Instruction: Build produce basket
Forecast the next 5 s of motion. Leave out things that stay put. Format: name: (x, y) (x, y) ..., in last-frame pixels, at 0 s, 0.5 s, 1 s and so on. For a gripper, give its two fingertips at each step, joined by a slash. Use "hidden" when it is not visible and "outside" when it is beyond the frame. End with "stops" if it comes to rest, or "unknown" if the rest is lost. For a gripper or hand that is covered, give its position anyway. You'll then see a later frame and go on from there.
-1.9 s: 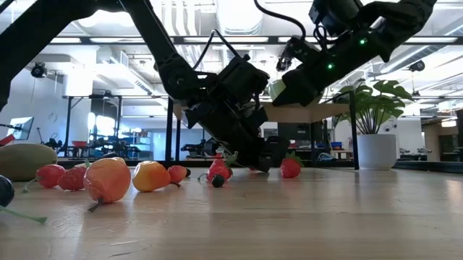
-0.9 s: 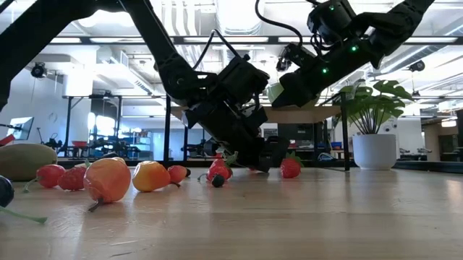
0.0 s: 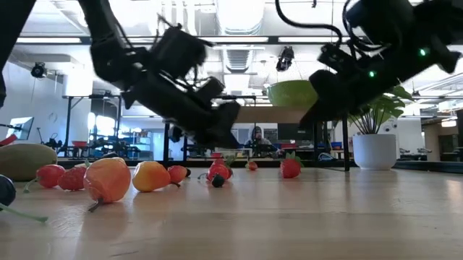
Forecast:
orange-red strawberry: (252, 166) (252, 166) (252, 166) hidden hidden hidden (252, 166) (254, 166) (262, 166) (267, 166) (270, 166)
red strawberry with green leaves: (290, 167) (290, 167) (290, 167) (296, 167) (302, 167) (307, 167) stops
robot's left gripper: (232, 144)/(236, 144) (225, 138)/(228, 139) (221, 135)/(224, 135) (239, 122)/(241, 122) (256, 156)/(256, 156) (248, 166)/(258, 167) (237, 165)/(256, 166) (243, 170)/(261, 169) (251, 171)/(269, 172) (263, 176)/(280, 178) (258, 176)/(276, 178)
robot's right gripper: (301, 124)/(301, 124) (283, 129)/(283, 129) (284, 120)/(285, 120) (327, 110)/(327, 110) (355, 101)/(355, 101) (360, 100)/(360, 100) (361, 105)/(361, 105) (361, 105)/(361, 105) (362, 108)/(362, 108) (362, 109)/(363, 109) (363, 111)/(363, 111)

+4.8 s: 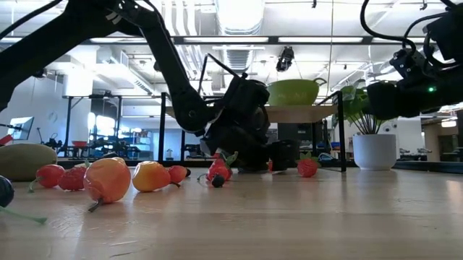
robot's left gripper: (261, 175)/(279, 177) (256, 176)/(278, 178) (250, 171)/(274, 174) (249, 168)/(273, 170) (248, 168)/(272, 169) (245, 169)/(268, 171) (248, 169)/(265, 171) (252, 170)/(262, 171) (257, 176)/(266, 177) (261, 181)/(270, 182) (271, 183)/(281, 185)

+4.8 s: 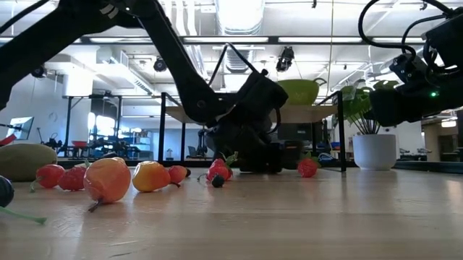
red strawberry with green leaves: (307, 167) (329, 169) stops
robot's left gripper: (265, 183)/(274, 185) (280, 175)/(290, 178) (296, 166)/(305, 169) (293, 118)/(301, 120) (284, 60)/(290, 60) (271, 68)/(277, 68) (268, 73)/(275, 73) (264, 64)/(273, 65) (242, 58)/(250, 57) (218, 64)/(226, 58) (211, 64)/(218, 57)
robot's right gripper: (364, 116)/(364, 116) (363, 118)/(363, 118) (362, 128)/(362, 128) (362, 133)/(362, 133) (362, 132)/(362, 132) (362, 132)/(362, 132) (362, 132)/(362, 132) (361, 131)/(361, 131) (339, 106)/(339, 106) (330, 80)/(331, 83) (337, 127)/(336, 130)

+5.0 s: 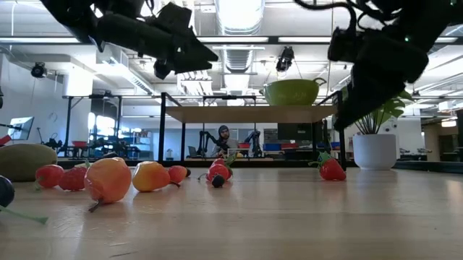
red strawberry with green leaves: (331, 169) (331, 169) (331, 169) (331, 169) (325, 154) (313, 103) (299, 38) hidden hidden hidden hidden
robot's left gripper: (211, 64)/(218, 57) (212, 68)/(218, 60) (212, 69)/(218, 61) (212, 70)/(217, 62) (212, 70)/(217, 62) (211, 71)/(217, 63) (211, 72)/(217, 65) stops
robot's right gripper: (337, 127)/(336, 130) (335, 163)/(333, 159) (323, 182)/(325, 173) (323, 179)/(324, 174) (323, 175)/(323, 171) (294, 86)/(295, 89) (291, 38)/(295, 41) (293, 68)/(297, 69) (296, 82)/(300, 83) (296, 84)/(303, 85) (292, 63)/(298, 66)

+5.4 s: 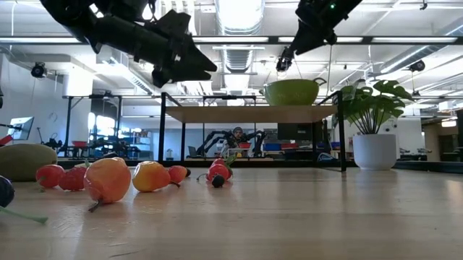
small red strawberry: hidden hidden hidden hidden hidden hidden hidden hidden hidden (122, 157) (162, 119)
robot's left gripper: (210, 76)/(216, 68) (201, 79)/(205, 73) (167, 81)/(167, 74) (114, 108)/(116, 105) (93, 121)/(97, 121) (78, 144)/(81, 147) (78, 151)/(82, 155) (80, 165)/(82, 171) (83, 167)/(83, 168) (89, 164)/(89, 164) (173, 128)/(174, 128)

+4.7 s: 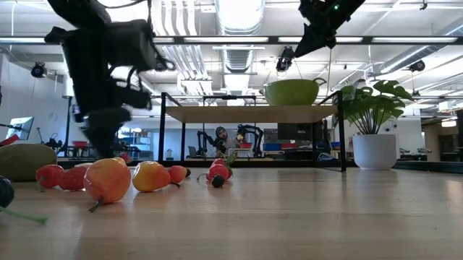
small red strawberry: (122, 157) (188, 94) (240, 54) (279, 41) (291, 37) (291, 37) (290, 37) (289, 38) stops
robot's left gripper: (111, 157)/(112, 157) (205, 98)/(205, 98) (236, 66)/(236, 66) (278, 53)/(279, 53) (287, 49)/(287, 49) (287, 49)/(287, 49) (287, 50)/(287, 50) (287, 51)/(287, 51) (286, 52)/(286, 52) (286, 53)/(286, 53) (282, 58)/(290, 53)
robot's right gripper: (294, 56)/(295, 57) (288, 48)/(288, 51) (289, 25)/(285, 34) (289, 26)/(285, 39) (290, 29)/(286, 41) (288, 41)/(287, 45) (288, 39)/(286, 44) (289, 37)/(286, 46) (286, 36)/(284, 43) (287, 42)/(285, 46) (285, 38)/(283, 43)

